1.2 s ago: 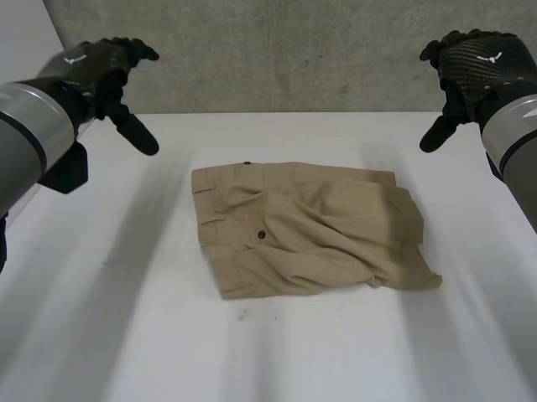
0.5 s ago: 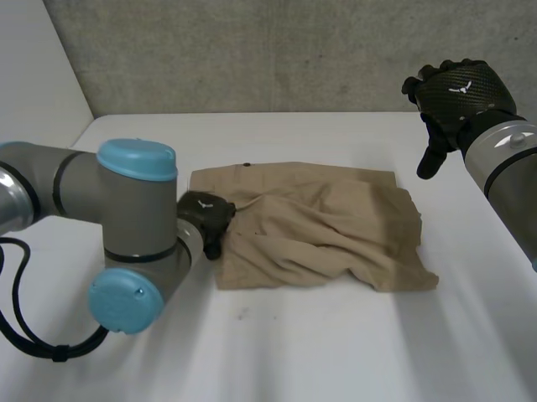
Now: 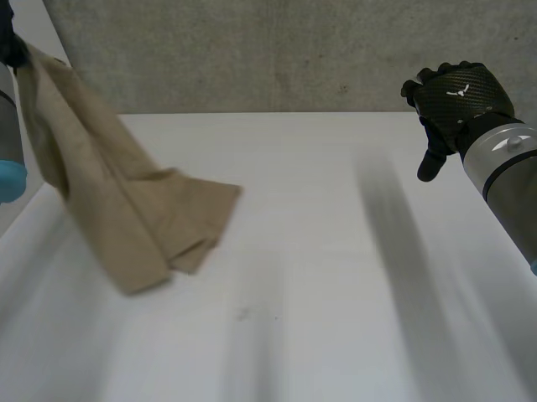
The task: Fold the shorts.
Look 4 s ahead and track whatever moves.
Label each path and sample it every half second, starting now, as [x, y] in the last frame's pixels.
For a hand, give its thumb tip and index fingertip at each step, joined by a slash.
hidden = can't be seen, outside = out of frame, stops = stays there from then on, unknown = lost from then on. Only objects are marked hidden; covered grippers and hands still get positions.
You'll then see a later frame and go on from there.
khaki shorts: [120, 183] [241, 232] [272, 273] [271, 272] [268, 263] [268, 233] [270, 215] [268, 215] [271, 211]
left black-gloved robot hand: [18, 62]/[24, 55] [329, 199]/[343, 183] [291, 262]/[330, 181] [191, 348]/[212, 281] [201, 318]/[213, 270] [192, 254]/[202, 206] [196, 249]/[211, 187] [218, 271]/[225, 217] [207, 230]/[209, 208]
right black-gloved robot hand: [424, 178]/[403, 93] [433, 165]/[415, 79] [425, 213]/[386, 133] [394, 328]/[335, 272] [390, 296]/[356, 261] [373, 245]/[359, 217] [364, 228]/[361, 203] [362, 233]/[359, 207] [372, 221]/[366, 195]

